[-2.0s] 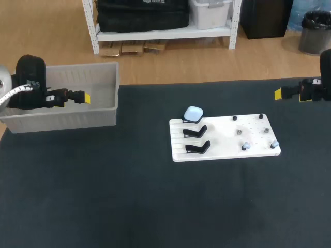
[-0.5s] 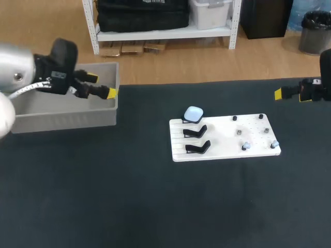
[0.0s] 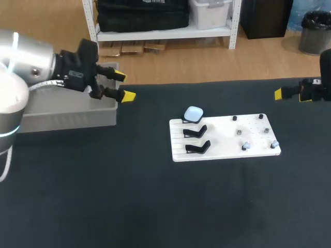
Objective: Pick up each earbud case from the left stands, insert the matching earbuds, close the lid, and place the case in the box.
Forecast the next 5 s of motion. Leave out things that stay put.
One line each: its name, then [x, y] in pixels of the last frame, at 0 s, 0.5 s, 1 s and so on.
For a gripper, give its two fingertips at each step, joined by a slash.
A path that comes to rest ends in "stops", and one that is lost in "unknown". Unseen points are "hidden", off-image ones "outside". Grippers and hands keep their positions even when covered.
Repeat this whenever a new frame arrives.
light blue earbud case: [193, 114] [193, 114] [193, 114] [193, 114] [193, 114] [193, 114] [193, 114] [193, 114] [193, 113] [192, 110] [189, 102]
robot's left gripper: [126, 79]/[134, 96] [150, 91]/[153, 110] [163, 97]/[163, 116] [175, 103]/[174, 121] [183, 106]/[182, 121] [188, 110]/[187, 119] [190, 111]/[190, 119] [192, 111]/[192, 119] [192, 113]/[192, 118] [190, 108]/[191, 113] [190, 95]/[190, 100]

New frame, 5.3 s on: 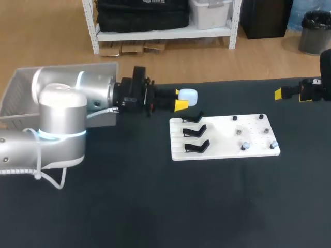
light blue earbud case: [188, 97] [188, 98] [199, 101] [202, 106] stops
robot's left gripper: [188, 98]/[188, 103] [187, 99]/[188, 104] [200, 102]/[200, 108] [203, 106]/[203, 113] [202, 111]/[203, 117] stops
robot's right gripper: [277, 98]/[300, 100] [277, 98]/[300, 100] [273, 102]/[296, 103] [253, 112]/[274, 108] [232, 121]/[254, 115] [216, 120]/[239, 115] [207, 119]/[230, 114] [205, 117]/[228, 114] [204, 116]/[227, 113] [204, 111]/[228, 109] [221, 103]/[245, 99]

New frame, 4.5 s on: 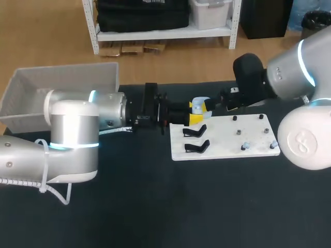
light blue earbud: [275, 144] [275, 144] [275, 144] [275, 144] [275, 144] [275, 144] [275, 144] hidden hidden hidden [277, 127]
robot's right gripper: [204, 111]/[228, 109] [221, 103]/[245, 99] [253, 122]/[281, 115] [267, 138]/[283, 133] [268, 149]/[288, 139] [268, 149]/[280, 143] [270, 149]/[280, 143] [272, 149]/[281, 144] [274, 148]/[279, 145] [275, 145]/[280, 142] [273, 129]/[278, 127]

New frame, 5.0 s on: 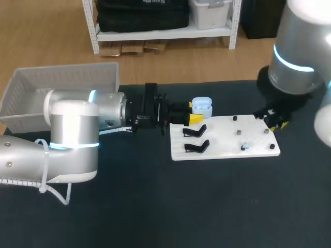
light blue earbud case: [202, 108] [202, 108] [203, 110] [206, 111] [207, 113] [208, 113] [210, 115] [210, 116] stops
light blue earbud: [277, 127] [247, 111] [245, 109] [235, 106] [226, 105] [226, 105] [223, 106] [220, 108] [219, 110] stops
robot's left gripper: [202, 110]/[202, 116] [202, 110]/[202, 116] [203, 112]/[203, 118] [205, 113]/[205, 119] [208, 115]/[208, 121] [209, 115]/[209, 121] [210, 117]/[211, 123] [211, 118]/[211, 124] stops
robot's right gripper: [273, 129]/[278, 127] [244, 114]/[250, 112] [242, 113]/[248, 111] [229, 109]/[236, 109] [225, 108]/[231, 108] [225, 110]/[232, 110] [221, 108]/[227, 108] [218, 111]/[224, 111] [218, 113]/[225, 113] stops

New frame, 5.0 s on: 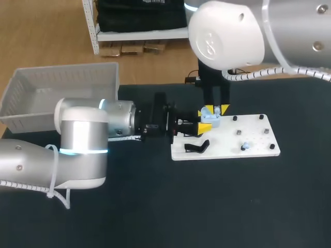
robot's right gripper: [216, 114]/[222, 113] [217, 114]/[223, 114] [216, 116]/[222, 116] [208, 116]/[228, 116] [210, 116]/[230, 116] [216, 118]/[235, 118] [214, 111]/[239, 112] [240, 116]/[261, 120] [245, 134]/[262, 137] [243, 143]/[257, 145] [244, 145]/[257, 147]

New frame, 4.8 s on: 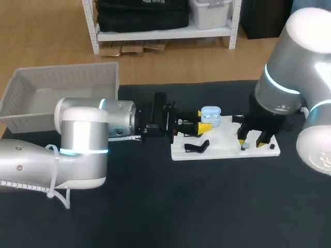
light blue earbud: [246, 146] [246, 146] [246, 146] [246, 146] [246, 145] [249, 139] [242, 125] [228, 108] [217, 107] [216, 108] [215, 109]
robot's right gripper: [244, 144]/[257, 146] [244, 146]/[255, 148] [243, 147]/[253, 149] [243, 148]/[251, 149] [244, 148]/[250, 149] [245, 143]/[251, 144] [246, 121]/[252, 121] [227, 107]/[233, 106] [213, 110]/[219, 108] stops

